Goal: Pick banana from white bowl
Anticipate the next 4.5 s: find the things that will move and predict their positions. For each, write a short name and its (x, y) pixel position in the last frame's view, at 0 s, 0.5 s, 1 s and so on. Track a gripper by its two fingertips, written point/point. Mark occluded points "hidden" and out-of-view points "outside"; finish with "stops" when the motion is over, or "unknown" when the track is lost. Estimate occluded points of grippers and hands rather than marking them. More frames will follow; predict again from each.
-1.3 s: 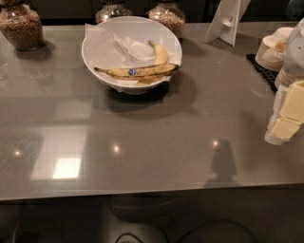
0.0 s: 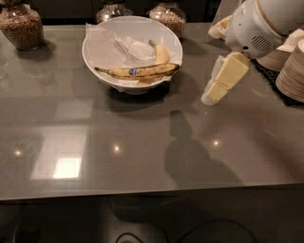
robot gripper with cream fingers: (210, 103)/(204, 99) (168, 75)/(163, 71) (150, 66)/(145, 63) (144, 68)/(140, 65) (134, 73)/(132, 68) (138, 75)/(136, 69) (142, 78)/(141, 69) (146, 81)/(146, 69) (150, 83)/(151, 70) (150, 82)/(151, 70)

